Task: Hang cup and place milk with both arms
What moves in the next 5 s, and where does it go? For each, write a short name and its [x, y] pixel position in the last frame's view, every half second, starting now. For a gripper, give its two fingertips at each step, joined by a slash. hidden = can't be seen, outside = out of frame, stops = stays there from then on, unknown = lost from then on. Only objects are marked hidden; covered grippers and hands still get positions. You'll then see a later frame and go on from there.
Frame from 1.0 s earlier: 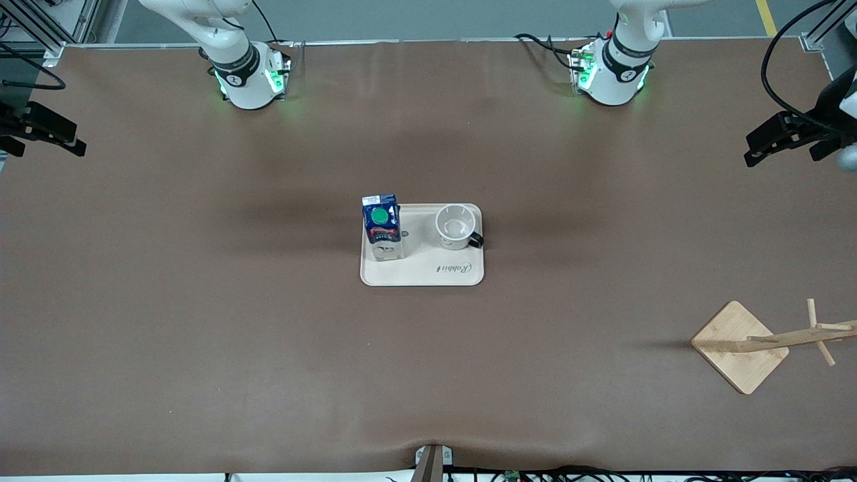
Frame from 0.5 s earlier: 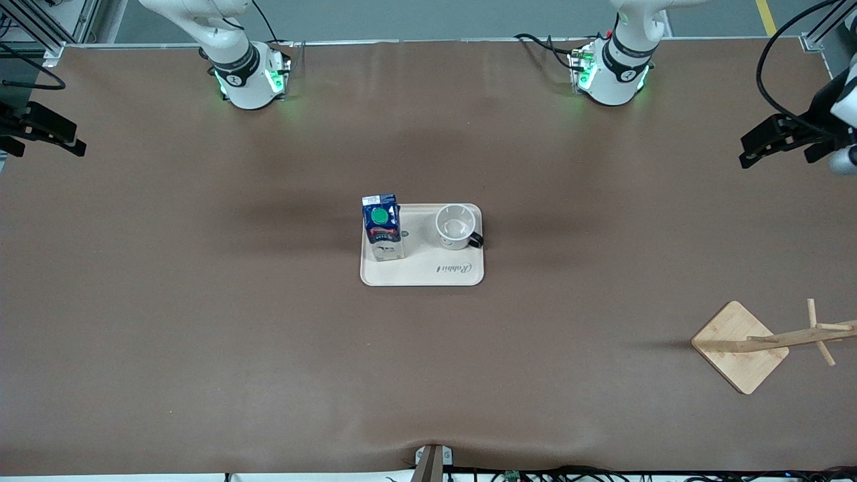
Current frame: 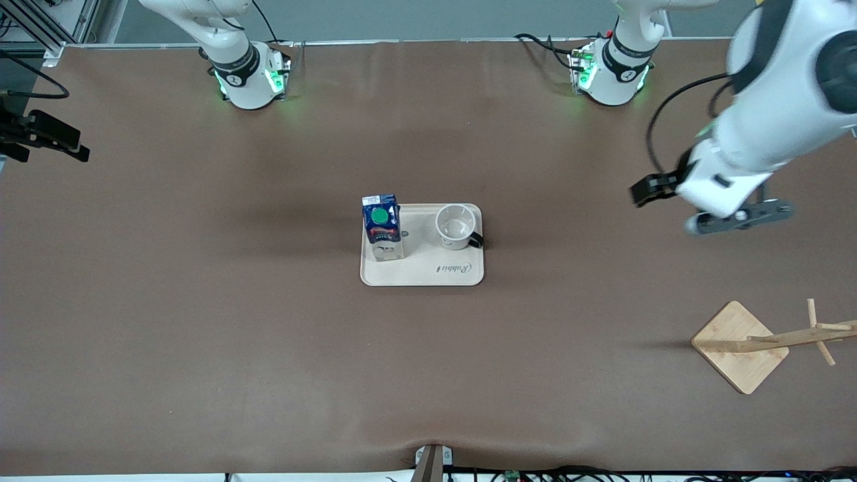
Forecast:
white smiley cup: [457, 226] [457, 226] [457, 226] [452, 229] [468, 245] [544, 255] [633, 257] [697, 265] [759, 274] [776, 297] [795, 299]
blue and white milk carton: [383, 228] [383, 228] [383, 228] [383, 228] [383, 228] [383, 228] [383, 228] [383, 228] [383, 228] [382, 228] [327, 224]
robot's left gripper: [639, 202]/[689, 192] [534, 215]/[573, 195] [470, 221]/[497, 198] [458, 218]/[468, 208] [468, 230]/[470, 228] [558, 245]/[561, 244] [683, 245]/[686, 244] [767, 248]/[771, 248] [784, 275]/[788, 275] [802, 294]/[805, 294] [823, 293]/[826, 292]
robot's right gripper: [30, 157]/[86, 156] [30, 156]/[86, 156] [39, 165]/[94, 165] [76, 194]/[124, 194] [110, 202]/[153, 205] [213, 201]/[257, 195] [335, 214]/[376, 207] [349, 218]/[390, 210] [361, 219]/[400, 210] [369, 218]/[399, 212] [307, 212]/[339, 211]

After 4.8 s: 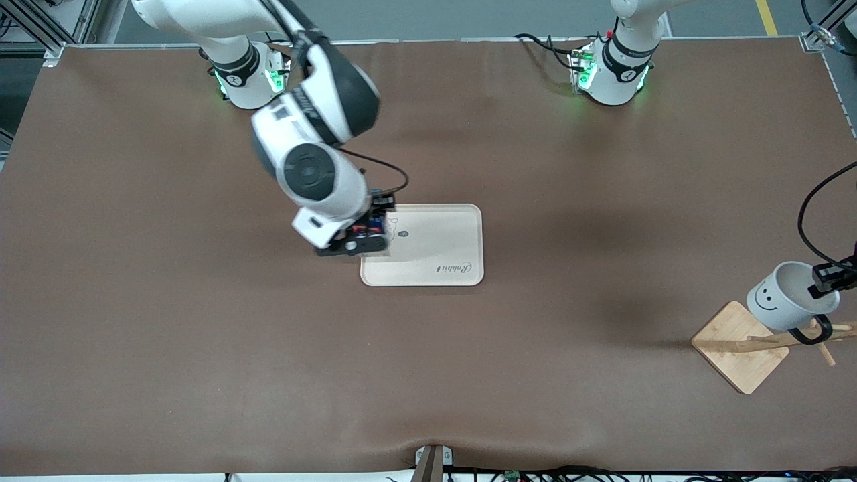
white smiley cup: [790, 299] [807, 299] [805, 308] [803, 317] [801, 327] [801, 336] [801, 330] [802, 324] [802, 325] [801, 329] [801, 332]
blue and white milk carton: [368, 226] [231, 218] [206, 218] [182, 218] stops
robot's left gripper: [814, 294]/[818, 293] [831, 293]/[834, 293] [819, 297]/[827, 296] [798, 299]/[836, 292] [776, 256]/[822, 245] [763, 221]/[814, 211] [761, 206]/[819, 200] [739, 173]/[799, 169] [730, 153]/[789, 150] [726, 151]/[785, 148] [721, 150]/[780, 148]
robot's right gripper: [348, 214]/[380, 210] [203, 209]/[234, 211] [147, 210]/[172, 209] [144, 211]/[168, 210] [143, 211]/[169, 210] [118, 213]/[155, 208] [38, 238]/[85, 227] [11, 218]/[64, 204] [57, 140]/[113, 141] [43, 143]/[101, 134] [37, 146]/[96, 136]

